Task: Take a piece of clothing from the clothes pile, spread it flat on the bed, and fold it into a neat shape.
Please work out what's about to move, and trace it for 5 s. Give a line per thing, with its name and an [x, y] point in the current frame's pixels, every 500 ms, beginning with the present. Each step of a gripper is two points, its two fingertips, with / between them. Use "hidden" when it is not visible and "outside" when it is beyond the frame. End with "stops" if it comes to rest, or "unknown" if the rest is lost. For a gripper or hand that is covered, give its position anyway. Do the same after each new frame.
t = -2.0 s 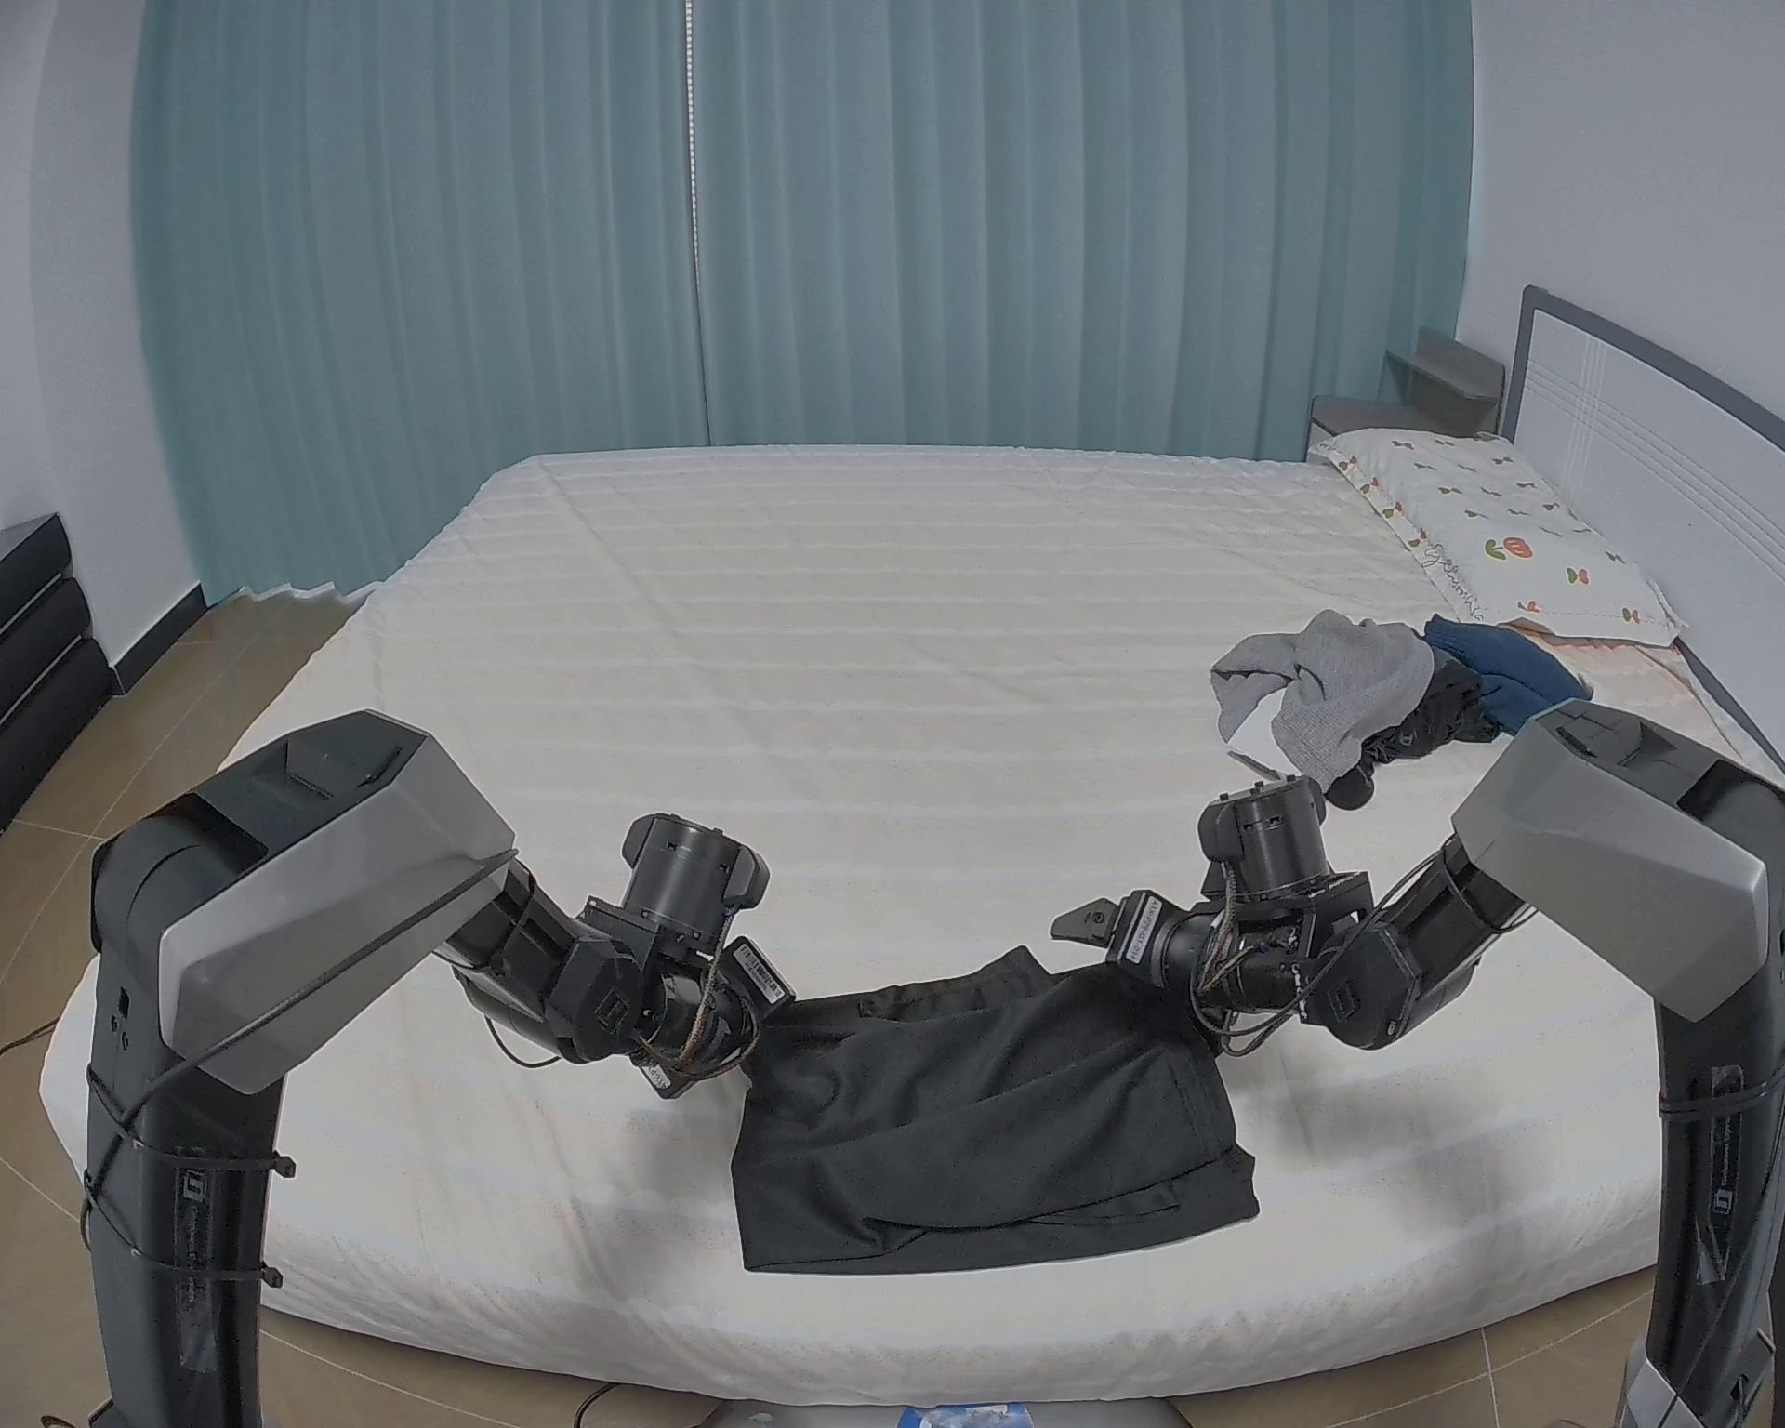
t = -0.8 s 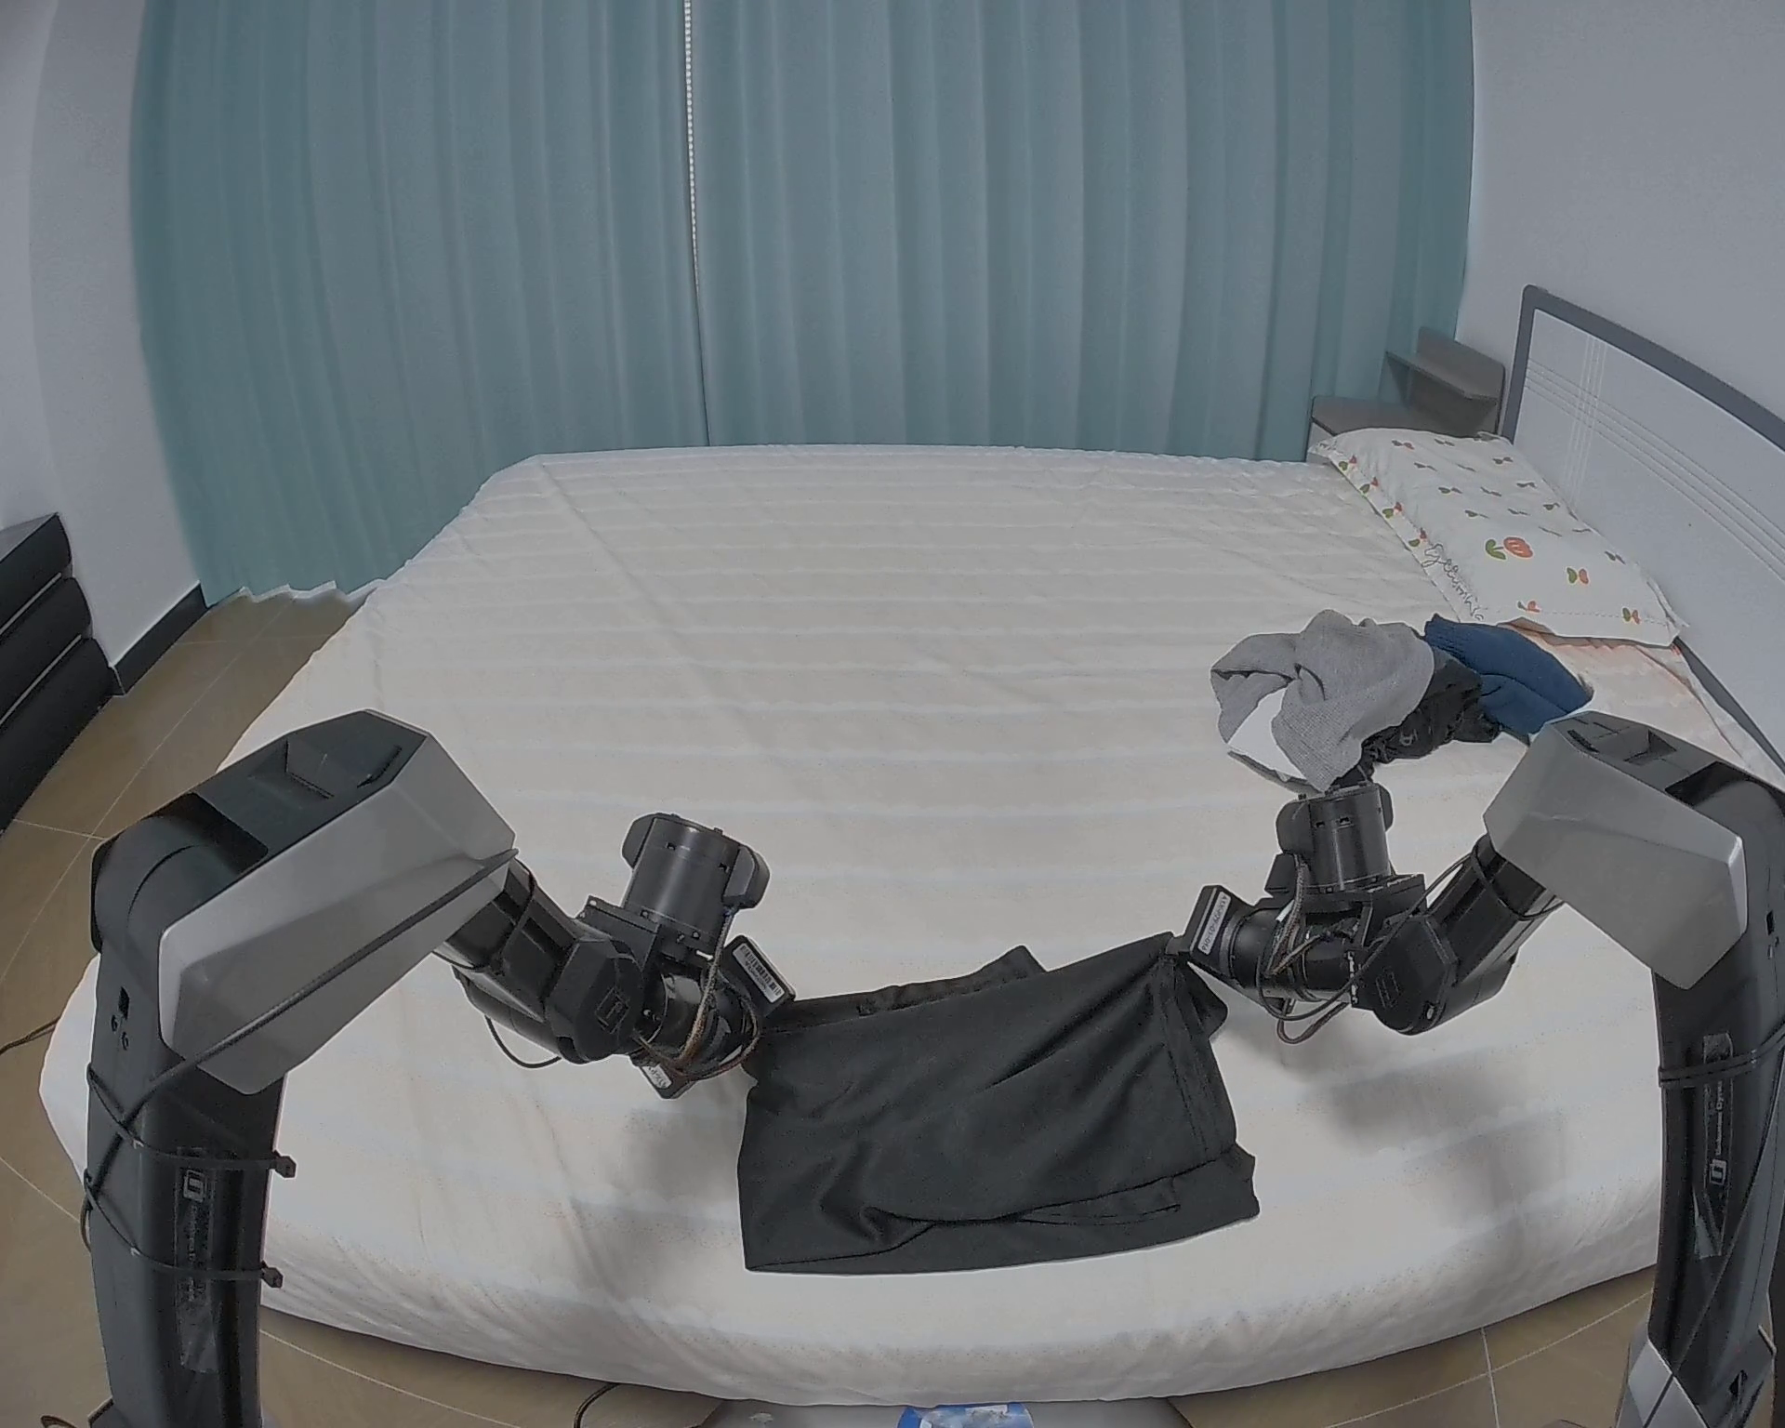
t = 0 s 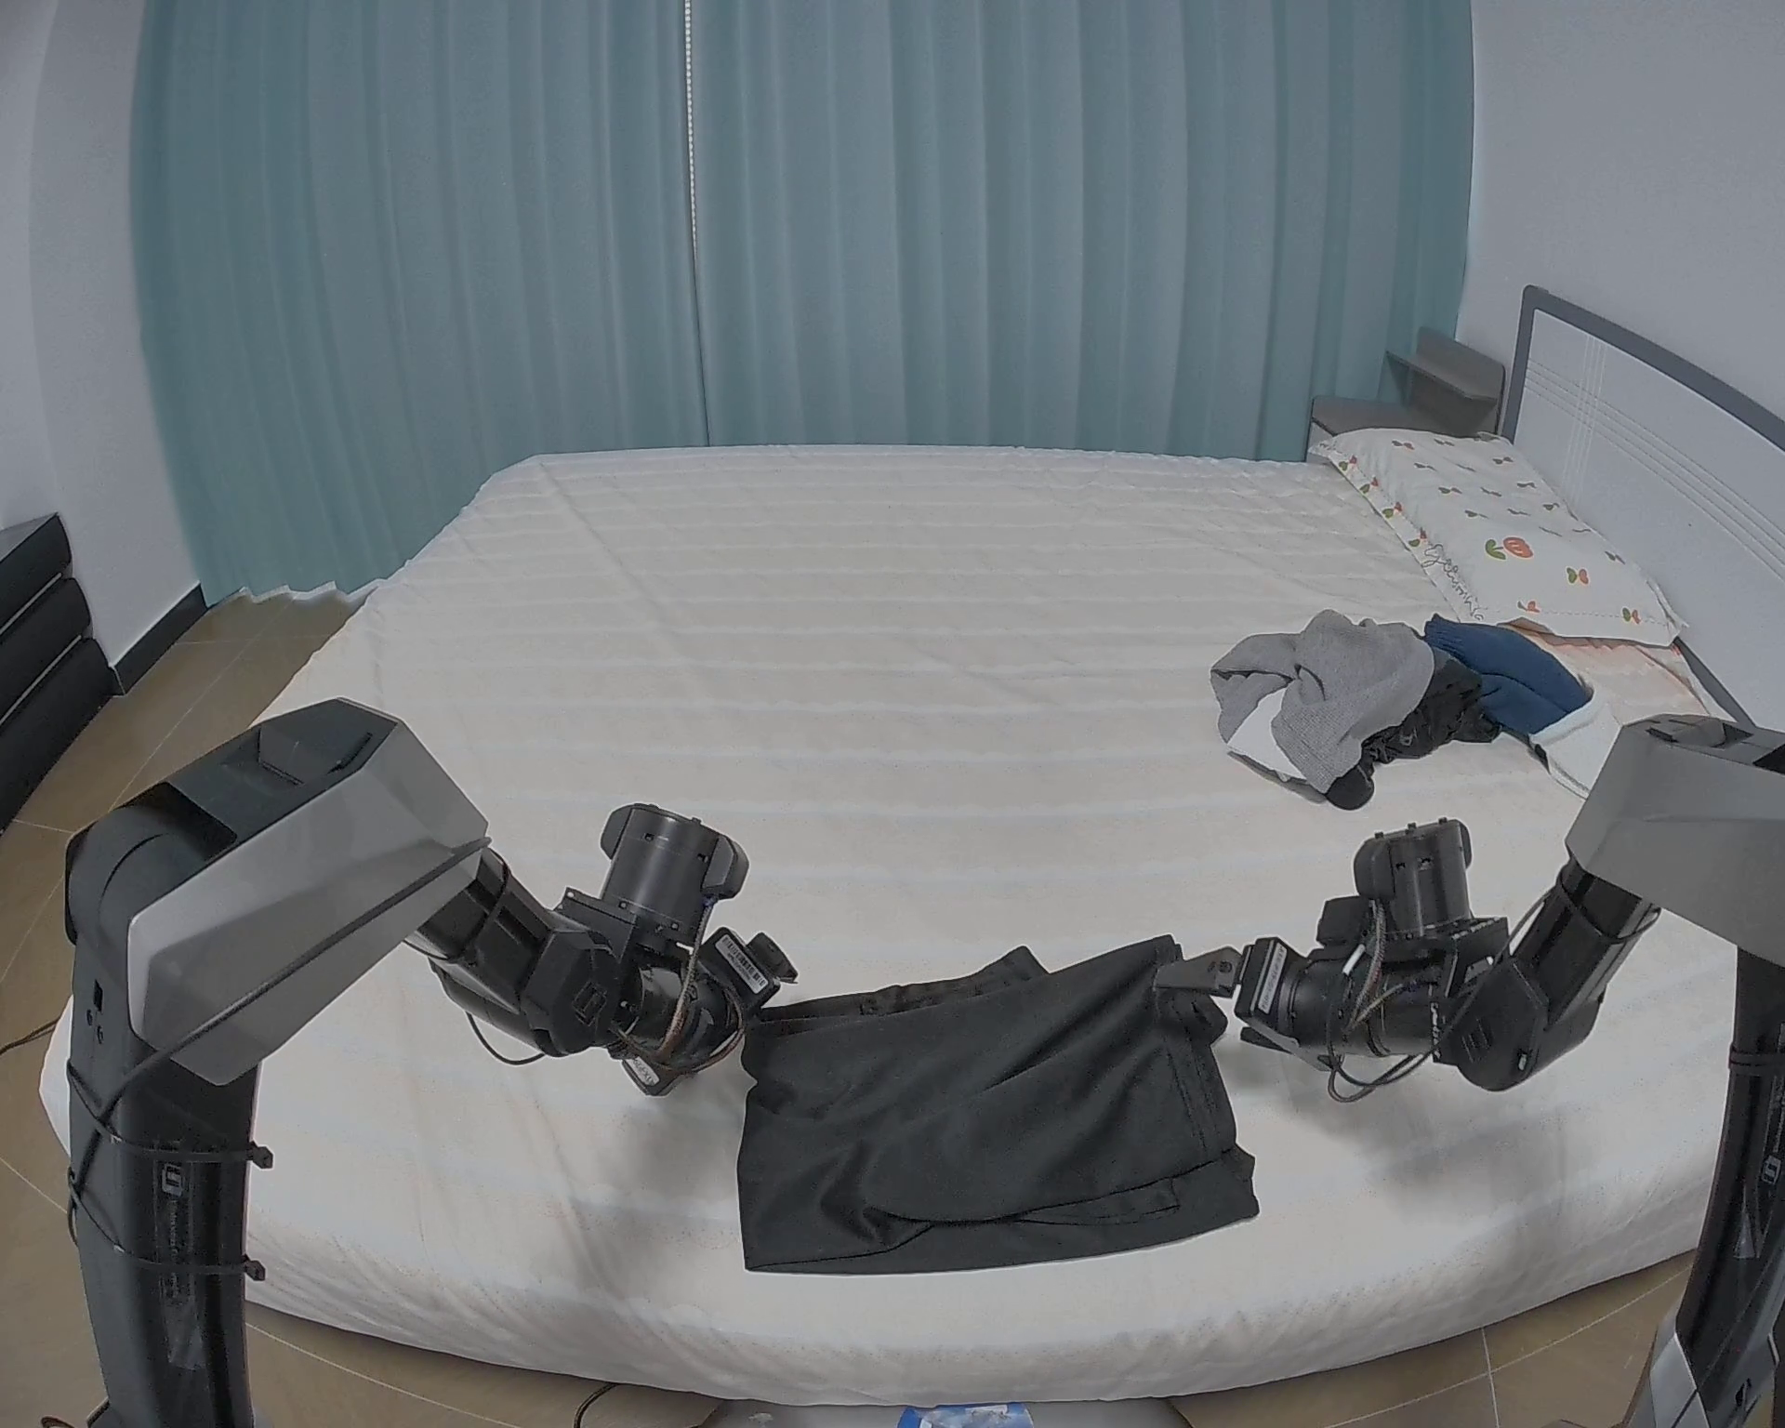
robot's left gripper: [686, 1062]/[779, 974] [659, 1045]/[746, 947] [653, 1042]/[739, 944] [654, 1044]/[739, 946] [661, 1047]/[748, 951] [716, 1057]/[817, 972] [730, 1062]/[831, 980] [728, 1065]/[830, 983] [728, 1064]/[830, 983] [777, 1028]/[783, 1023] [755, 1019]/[761, 1013]
robot's right gripper: [1164, 980]/[1246, 1030] [1150, 1085]/[1217, 1098] [1216, 1115]/[1220, 1116] [1243, 1150]/[1247, 1150] [1209, 1122]/[1285, 1126] [1173, 963]/[1248, 1000] [1164, 958]/[1218, 995] [1205, 952]/[1209, 955] stops

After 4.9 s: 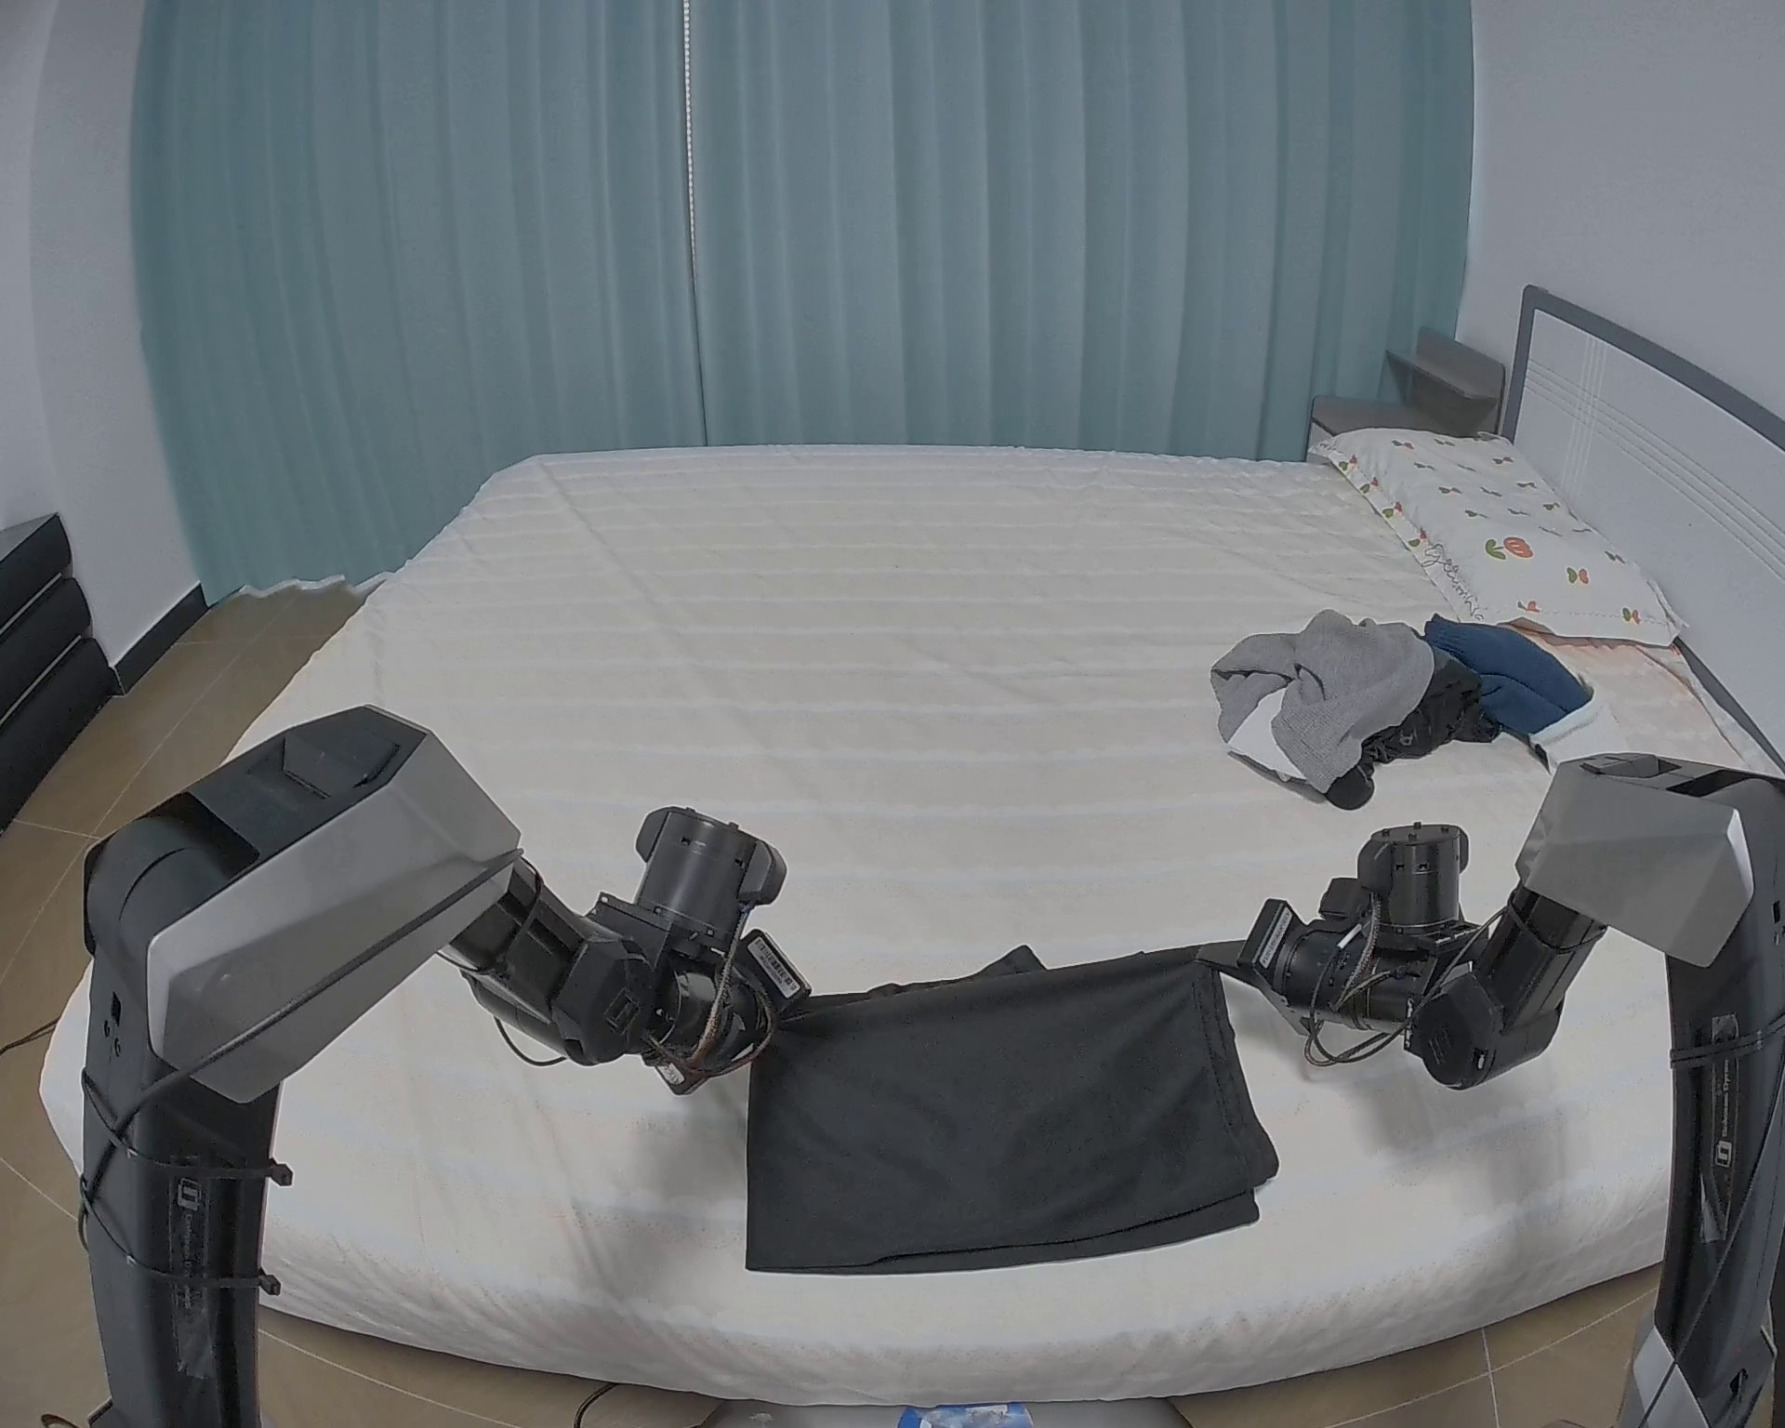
black shorts: [1007, 1113] [1004, 1113] [1004, 1113] [1000, 1063] [1001, 1028] [1004, 1026] [1005, 1039] [1008, 1069] [1010, 1092] [1010, 1104] [1010, 1116]
robot's left gripper: [755, 1020]/[762, 1015] [726, 1044]/[789, 991] [692, 1068]/[785, 980] [689, 1073]/[784, 984] [688, 1070]/[781, 982] [686, 1067]/[779, 978] [707, 1032]/[797, 941] [703, 1026]/[790, 935] [710, 1031]/[800, 941] stops
robot's right gripper: [1208, 941]/[1211, 944] [1186, 909]/[1224, 948] [1203, 968]/[1262, 1031] [1190, 1020]/[1256, 1070] [1232, 1078]/[1236, 1081] [1234, 1069]/[1252, 1079] [1209, 982]/[1277, 1038] [1206, 944]/[1270, 1009] [1188, 930]/[1249, 1000] [1179, 946]/[1207, 974] [1196, 956]/[1199, 960]

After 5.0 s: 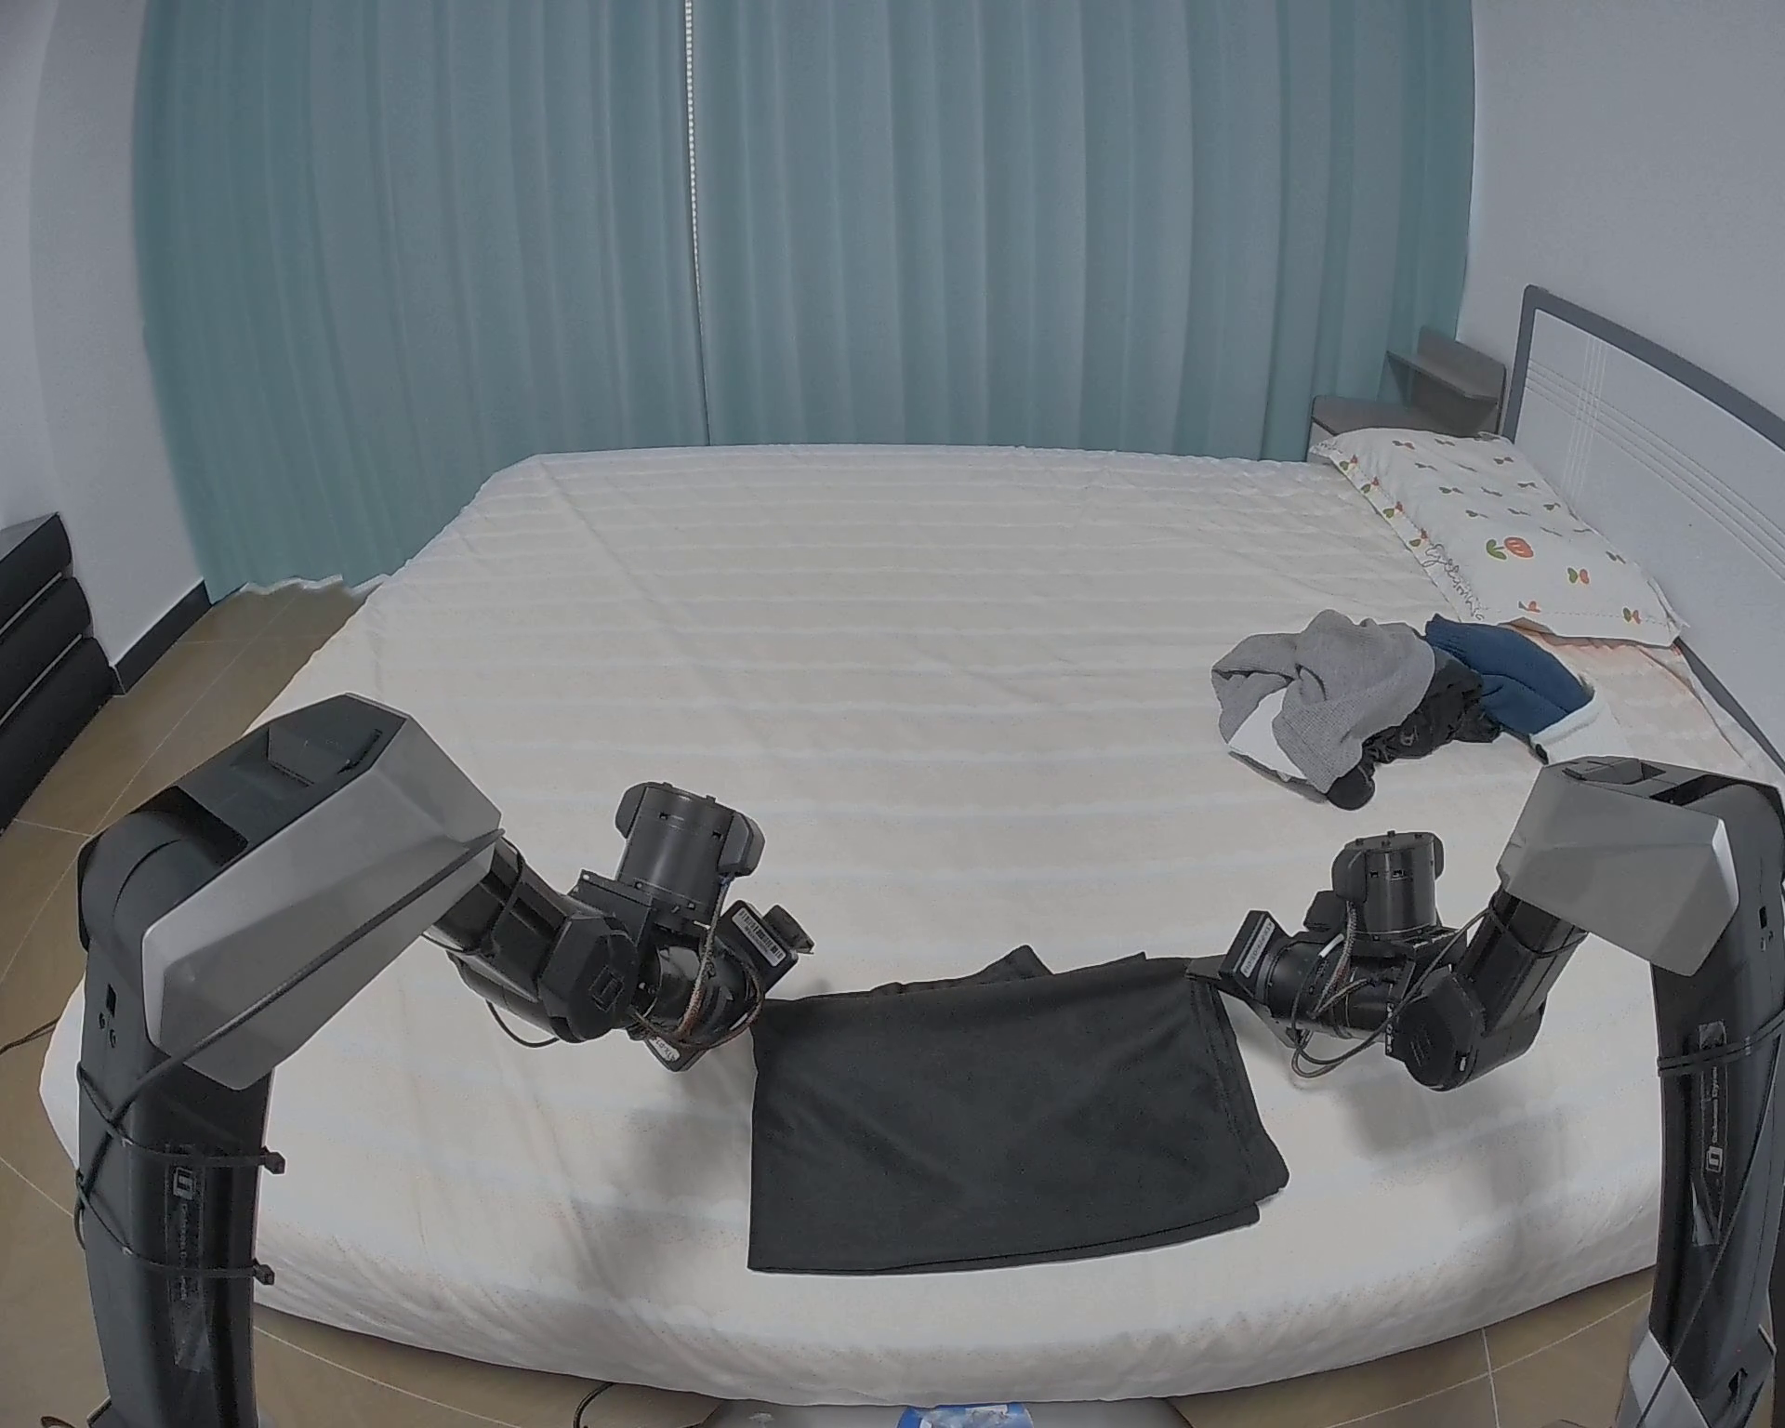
robot's left gripper: [713, 1036]/[804, 948] [765, 1006]/[778, 995] [757, 1002]/[763, 997] [708, 1038]/[792, 961] [699, 1055]/[792, 964] [710, 1076]/[818, 1018] [735, 1112]/[850, 1073] [763, 1110]/[818, 1093] [782, 1084]/[788, 1081] [769, 1064]/[776, 1061] [754, 1058]/[760, 1054]
robot's right gripper: [1196, 956]/[1199, 960] [1167, 917]/[1228, 987] [1172, 912]/[1231, 983] [1177, 915]/[1236, 987] [1229, 892]/[1277, 974] stops

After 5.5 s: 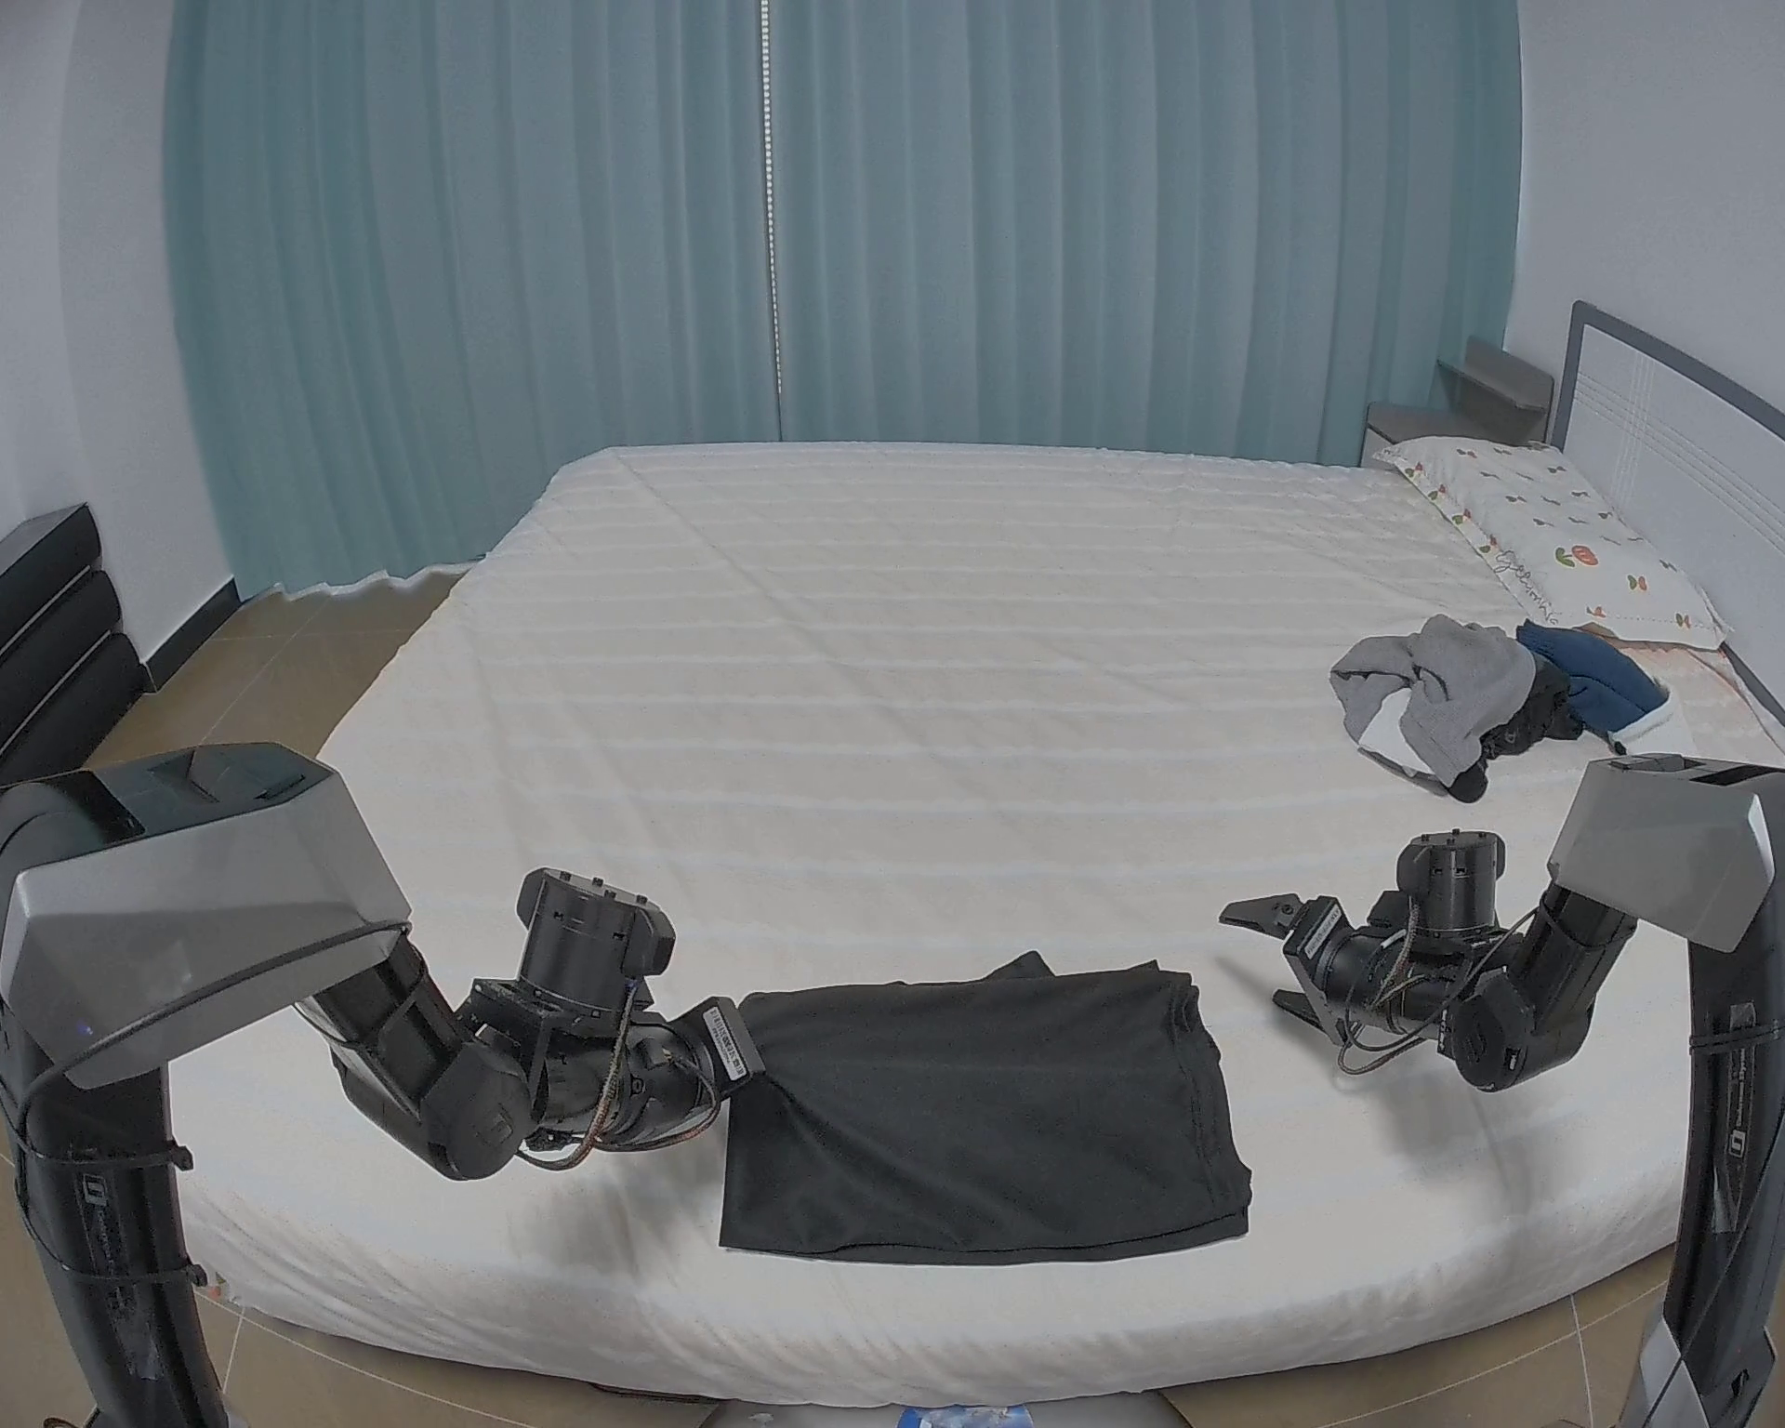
robot's left gripper: [744, 1066]/[750, 1063] [740, 1076]/[746, 1073] [742, 1096]/[748, 1092] [716, 1115]/[779, 1083] [666, 1111]/[783, 1055] [631, 1063]/[743, 998] [516, 951]/[621, 865] [283, 857]/[393, 752] [19, 944]/[95, 859] outside/[1, 975] outside/[26, 1117]
robot's right gripper: [1230, 903]/[1278, 985] [1230, 902]/[1278, 984] [1229, 902]/[1278, 984] [1230, 902]/[1278, 984] [1233, 903]/[1282, 984] [1225, 889]/[1276, 971] [1286, 822]/[1340, 910] [1491, 816]/[1552, 881] [1660, 960]/[1721, 937] [1689, 1226]/[1740, 1111] [1734, 1265]/outside

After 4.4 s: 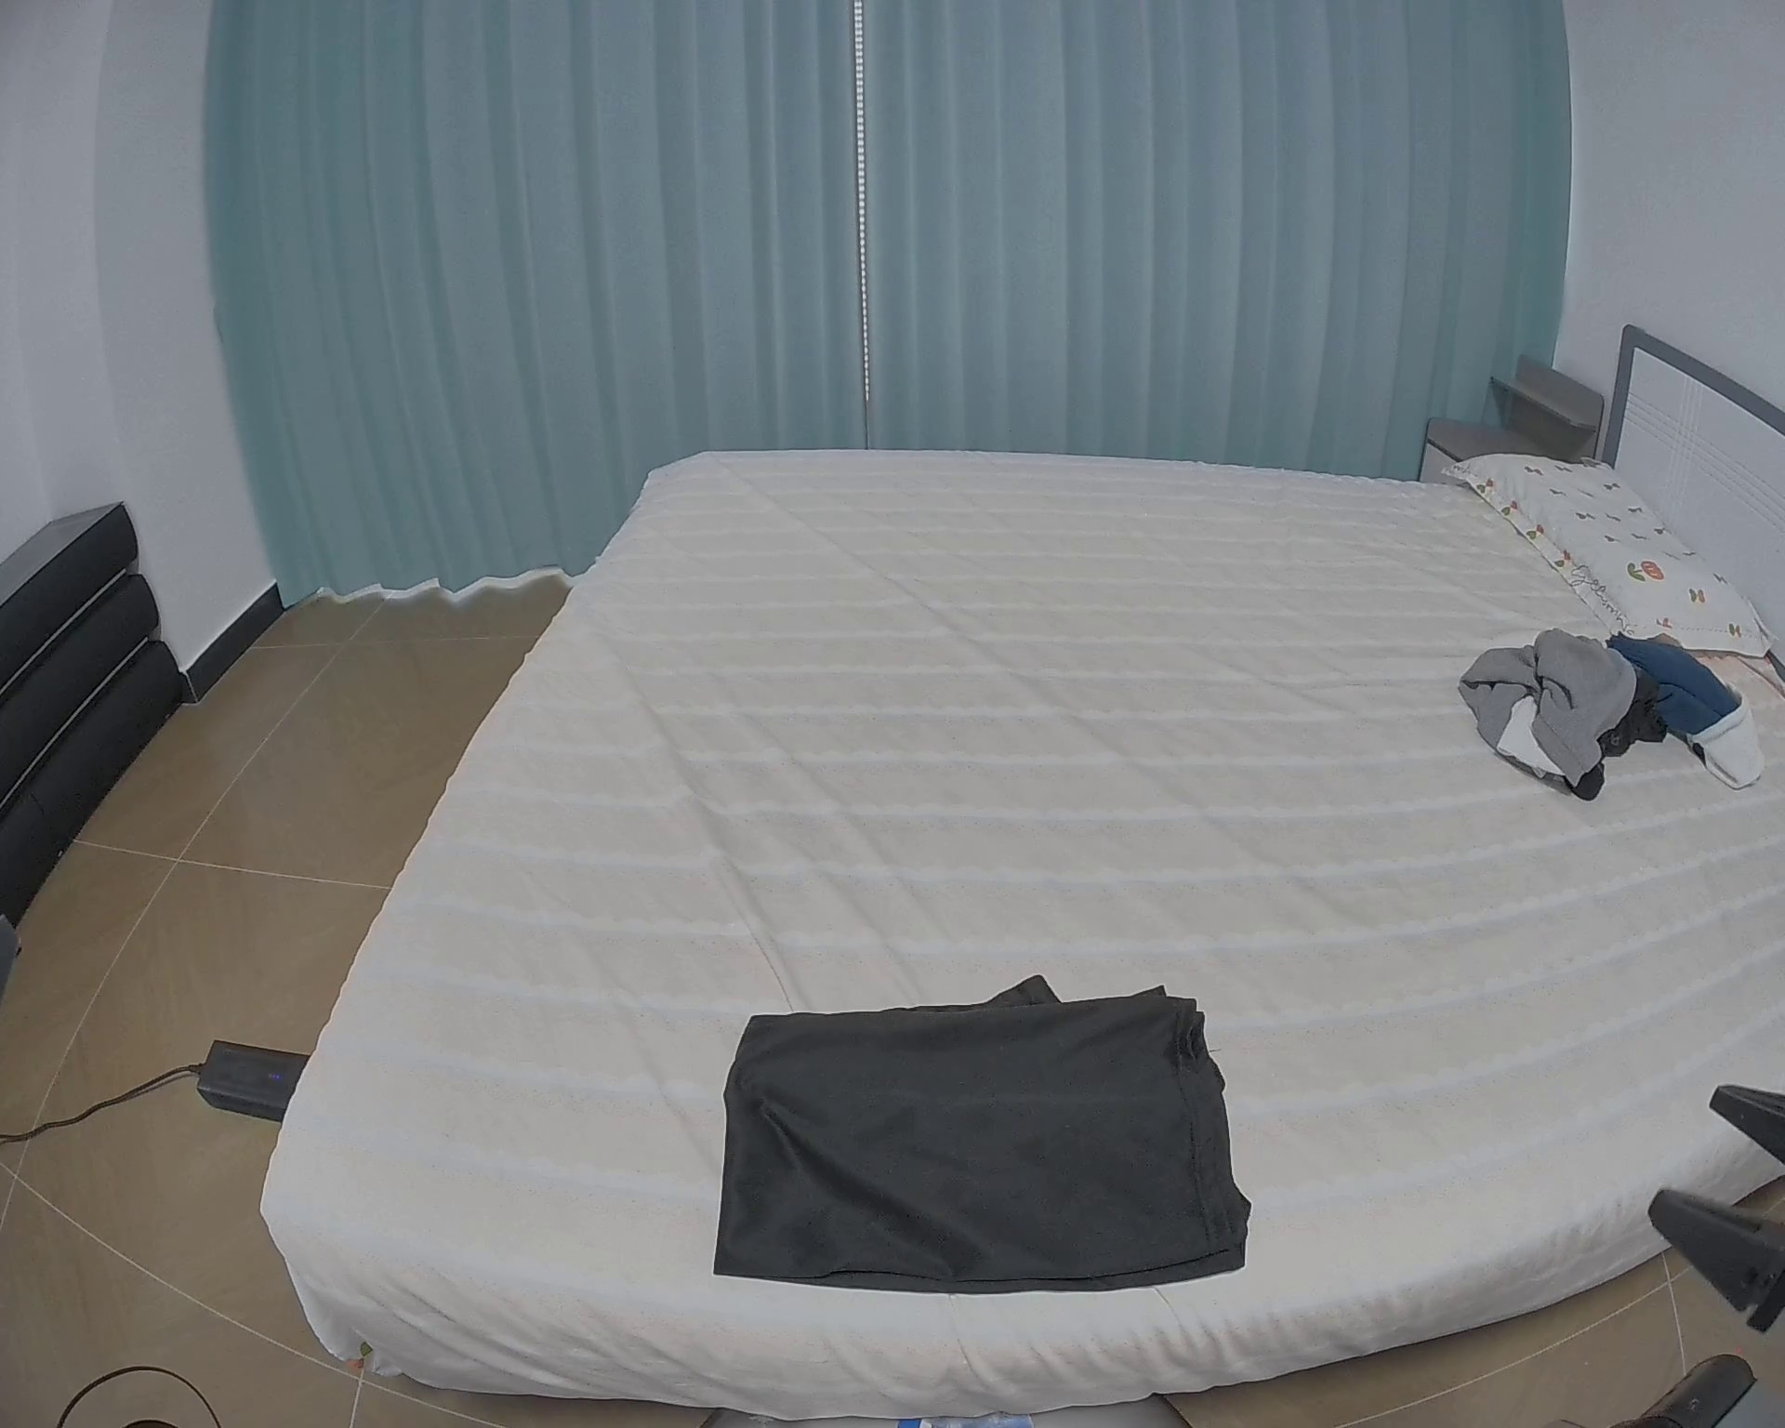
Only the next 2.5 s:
robot's left gripper: outside/[8, 944] outside/[18, 1103] outside/[29, 1146] outside/[53, 1135] [69, 1180]/[192, 1241] [85, 1188]/[211, 1257]
robot's right gripper: [1672, 1198]/[1725, 1097] [1737, 1254]/outside [1711, 1289]/outside [1757, 1171]/outside [1695, 1182]/outside [1675, 1202]/[1769, 1137]

